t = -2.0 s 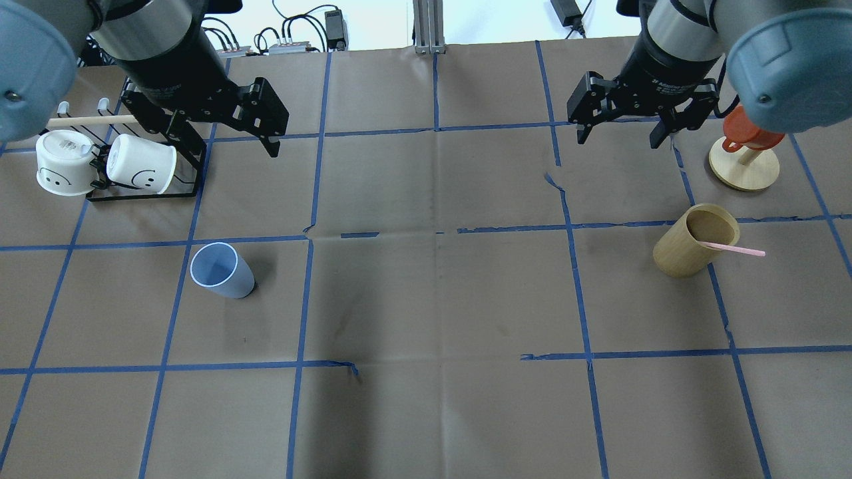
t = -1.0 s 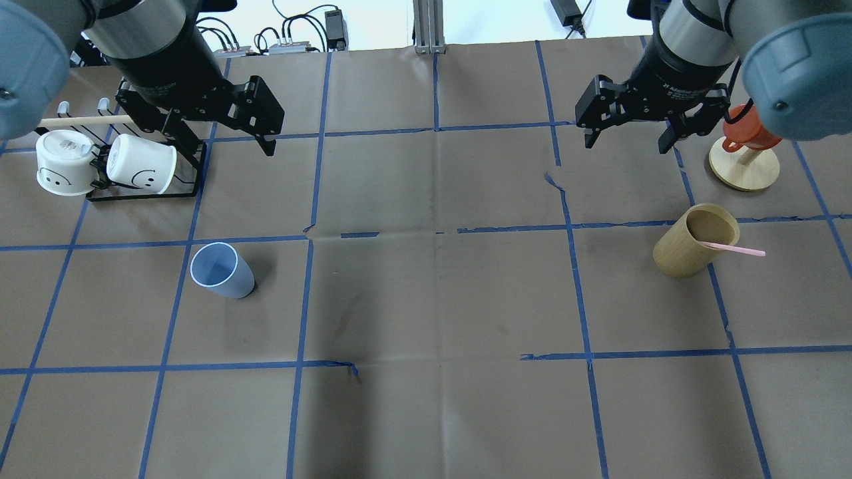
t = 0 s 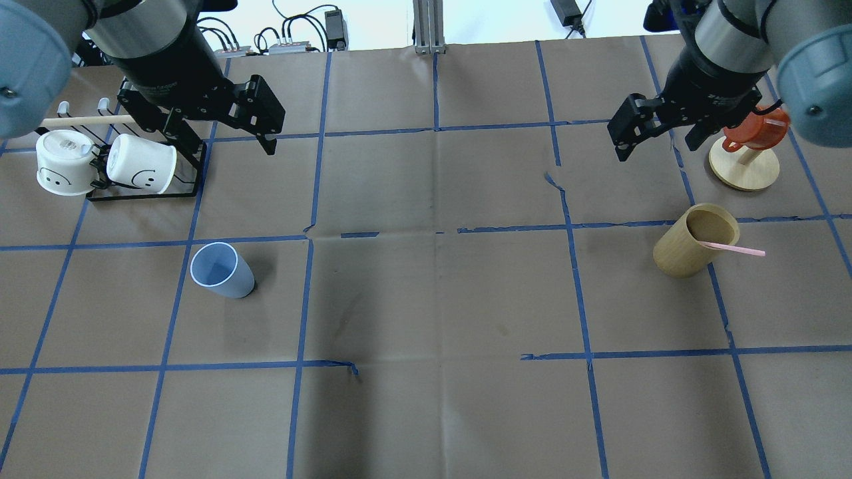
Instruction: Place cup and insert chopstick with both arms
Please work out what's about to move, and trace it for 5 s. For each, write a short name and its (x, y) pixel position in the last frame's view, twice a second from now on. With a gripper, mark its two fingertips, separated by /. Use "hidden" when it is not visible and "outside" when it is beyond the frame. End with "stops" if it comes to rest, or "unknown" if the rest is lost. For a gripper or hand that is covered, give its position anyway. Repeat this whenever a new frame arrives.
light blue cup: (222, 270) (222, 270) (222, 270) (222, 270) (222, 270) (222, 270) (222, 270) (223, 268) (260, 241) (343, 208) (426, 188)
pink chopstick: (719, 246) (719, 246) (719, 246) (719, 246) (719, 246) (719, 246) (719, 246) (718, 245) (718, 243) (734, 227) (763, 203)
robot's left gripper: (200, 148)/(270, 149) (199, 148)/(270, 149) (185, 161)/(252, 159) (163, 211)/(220, 211) (149, 250)/(201, 250) (167, 269)/(216, 268) (179, 271)/(215, 270) (197, 271)/(205, 270) (232, 245)/(234, 245) (318, 211)/(320, 210) (407, 191)/(409, 190)
robot's right gripper: (623, 155)/(687, 146) (696, 190)/(758, 173) (711, 228)/(769, 212) (712, 251)/(770, 237) (713, 256)/(769, 243) (723, 266)/(770, 255) (741, 274)/(766, 268) (752, 275)/(755, 274) (756, 273)/(759, 273) (781, 260)/(784, 259) (825, 230)/(829, 229)

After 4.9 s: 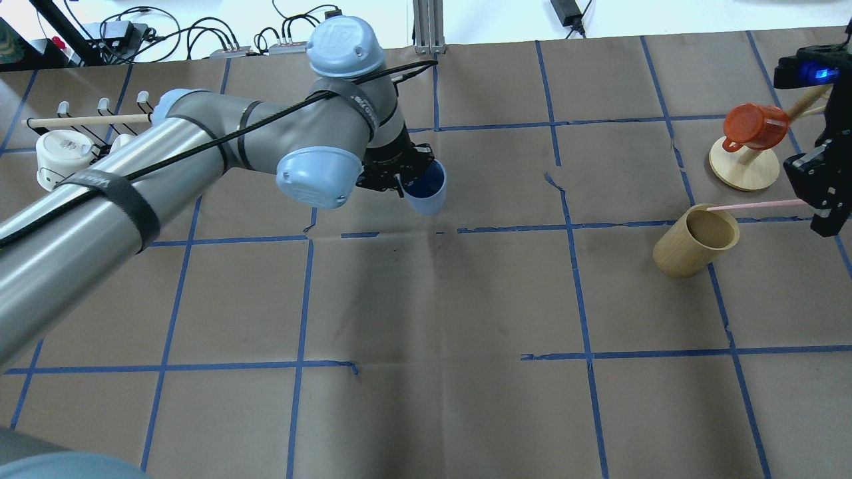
light blue cup: (423, 188) (443, 194) (441, 208) (432, 213) stops
pink chopstick: (762, 205) (776, 187) (714, 168) (643, 167) (602, 186) (552, 207) (505, 202) (464, 192) (448, 187) (442, 185) (442, 177)
robot's left gripper: (399, 192)/(402, 192) (424, 197)/(427, 197) (418, 212)/(420, 211) (411, 214)/(416, 213) (385, 199)/(426, 187) (305, 158)/(363, 149) (234, 129)/(301, 121) (212, 134)/(282, 128) (210, 139)/(280, 134) stops
robot's right gripper: (820, 234)/(824, 233) (843, 213)/(847, 213) (767, 198)/(772, 197) (681, 197)/(685, 197) (629, 213)/(633, 214) (564, 230)/(569, 231) (502, 211)/(505, 213) (453, 181)/(456, 184) (440, 161)/(442, 164) (435, 159)/(438, 162) (435, 150)/(437, 153)

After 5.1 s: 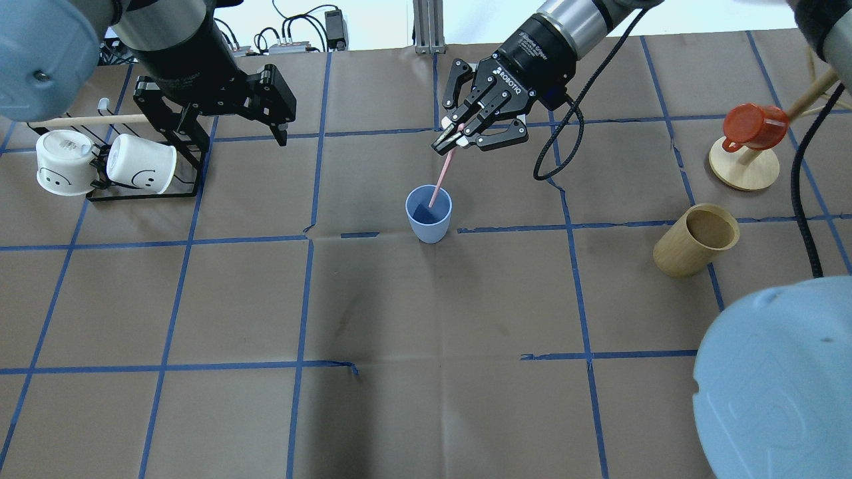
pink chopstick: (442, 176) (442, 180) (448, 189) (454, 196) stops
robot's right gripper: (435, 150)/(437, 153) (436, 157)/(439, 159) (433, 155)/(442, 164) (425, 131)/(464, 173) (447, 116)/(499, 161) (533, 121)/(601, 144) (587, 96)/(660, 103) (591, 110)/(664, 112) (578, 127)/(649, 131) stops

